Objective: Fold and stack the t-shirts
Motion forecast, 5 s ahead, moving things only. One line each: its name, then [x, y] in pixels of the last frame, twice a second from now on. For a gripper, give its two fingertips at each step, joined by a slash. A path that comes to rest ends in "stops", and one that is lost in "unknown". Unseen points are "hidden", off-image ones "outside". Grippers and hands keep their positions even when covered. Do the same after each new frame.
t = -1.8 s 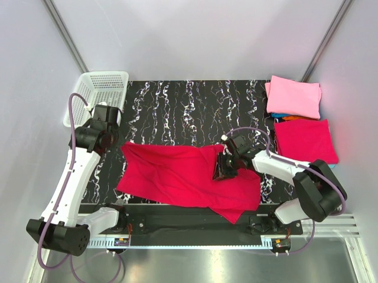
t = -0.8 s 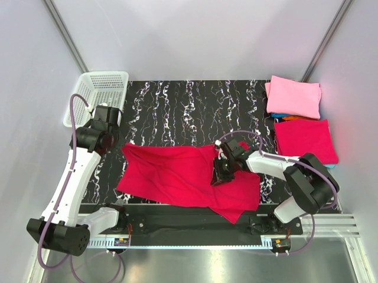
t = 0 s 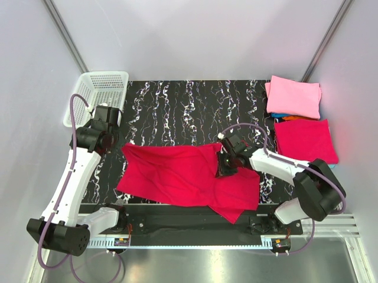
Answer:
red t-shirt: [192, 176] [191, 173] [198, 162] [198, 132] [213, 102] [207, 124] [194, 151] [191, 156] [191, 153] [189, 154] [187, 158]
robot's left gripper: [120, 144]/[120, 144] [112, 139]/[112, 139] [97, 127]/[97, 127] [135, 98]/[135, 98] [119, 84]/[119, 84] [88, 114]/[88, 114] [125, 82]/[125, 82] [140, 115]/[140, 115] [136, 99]/[136, 99] [134, 99]/[134, 99] [131, 108]/[131, 108]
robot's right gripper: [217, 177]/[217, 177] [240, 137]/[240, 137] [279, 117]/[279, 117] [258, 90]/[258, 90] [279, 69]/[279, 69] [322, 94]/[322, 94] [272, 72]/[272, 72] [246, 111]/[246, 111] [245, 102]/[245, 102] [238, 114]/[238, 114] [226, 150]/[226, 150]

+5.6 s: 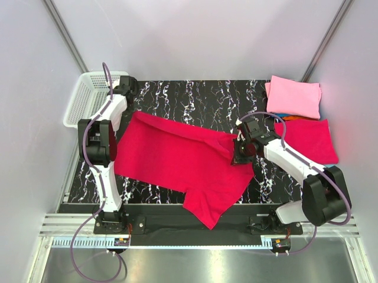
red t-shirt: [185, 163] [185, 163] [185, 163] [187, 163] [194, 158] [202, 152] [204, 150] [204, 150] [204, 150] [203, 152] [201, 154]
robot's left gripper: [130, 114]/[130, 114] [127, 125]/[130, 123] [128, 121]/[131, 119] [140, 121]/[143, 119] [137, 127]/[140, 125] [139, 131]/[141, 130] [138, 126]/[141, 124] [148, 149]/[150, 148] [150, 161]/[151, 160] [148, 163]/[150, 162] [142, 168]/[144, 168]
robot's right gripper: [232, 164]/[232, 164] [228, 168]/[240, 169] [225, 158]/[235, 159] [221, 153]/[231, 155] [232, 144]/[242, 147] [238, 130]/[249, 130] [244, 128]/[257, 127] [236, 160]/[249, 161] [235, 162]/[245, 164] [238, 171]/[247, 174] [243, 170]/[259, 175]

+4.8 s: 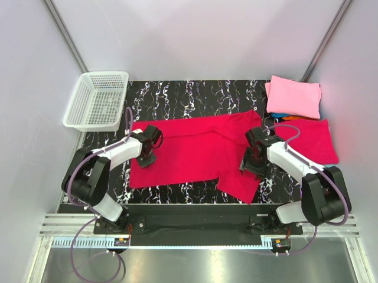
robot's left gripper: [146, 166]/[147, 165] [139, 170]/[141, 169] [142, 153]/[145, 152] [146, 155]/[149, 154] [146, 156]/[148, 155] [146, 157]/[148, 156] [145, 159]/[147, 158] [144, 163]/[146, 163] [136, 186]/[137, 185] [127, 189]/[130, 187] [125, 193]/[130, 190]
robot's right gripper: [243, 174]/[255, 179] [238, 146]/[257, 151] [223, 131]/[228, 131] [215, 124]/[219, 124] [216, 127]/[218, 128] [217, 133]/[217, 133] [213, 147]/[213, 147] [219, 152]/[228, 152] [233, 173]/[241, 175] stops

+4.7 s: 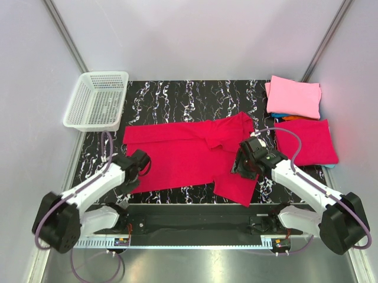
robot's left gripper: [126, 192]/[129, 189] [123, 193]/[131, 188] [125, 191]/[131, 188] [122, 193]/[132, 187] [126, 191]/[132, 186] [129, 189]/[129, 189] [128, 185]/[128, 185] [131, 176]/[131, 176] [141, 170]/[141, 170] [138, 171]/[145, 168] [138, 174]/[143, 172]

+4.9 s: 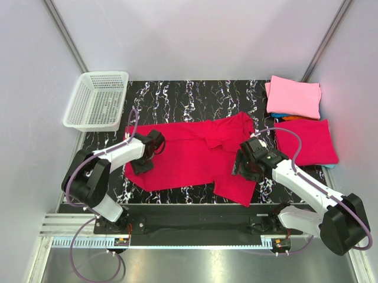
red t-shirt: [196, 156] [196, 156] [197, 156] [197, 156] [197, 156] [197, 156] [197, 155] [197, 153] [196, 149] stops
robot's left gripper: [137, 174]/[143, 172] [141, 174]/[141, 174] [137, 171]/[137, 171] [133, 173]/[133, 173] [132, 174]/[132, 174] [132, 175]/[132, 175] [132, 175]/[132, 175] [135, 169]/[135, 169] [133, 152]/[133, 152] [132, 150]/[132, 150] [134, 145]/[134, 145]
robot's right gripper: [233, 174]/[245, 178] [233, 174]/[246, 178] [233, 176]/[251, 182] [239, 185]/[249, 191] [241, 189]/[248, 196] [243, 180]/[251, 185] [240, 186]/[250, 188] [233, 176]/[243, 177] [234, 163]/[243, 165] [239, 154]/[249, 156] [242, 172]/[252, 174]

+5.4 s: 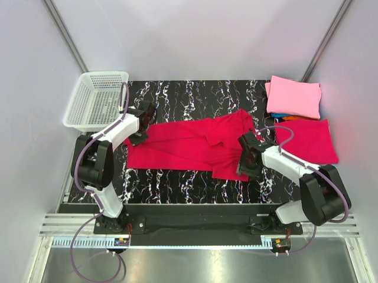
robot's left gripper: [135, 145]/[135, 145] [134, 145]/[134, 145] [132, 144]/[132, 144] [132, 144]/[132, 144] [131, 144]/[131, 144] [130, 146]/[130, 146] [130, 157]/[130, 157] [126, 170]/[126, 170] [128, 162]/[128, 162] [125, 157]/[125, 157] [125, 150]/[125, 150]
robot's right gripper: [240, 176]/[250, 179] [241, 177]/[246, 179] [241, 177]/[248, 179] [246, 174]/[253, 177] [246, 177]/[251, 180] [248, 177]/[248, 177] [257, 172]/[257, 172] [262, 167]/[262, 167] [254, 153]/[254, 153] [252, 133]/[252, 133] [250, 122]/[250, 122]

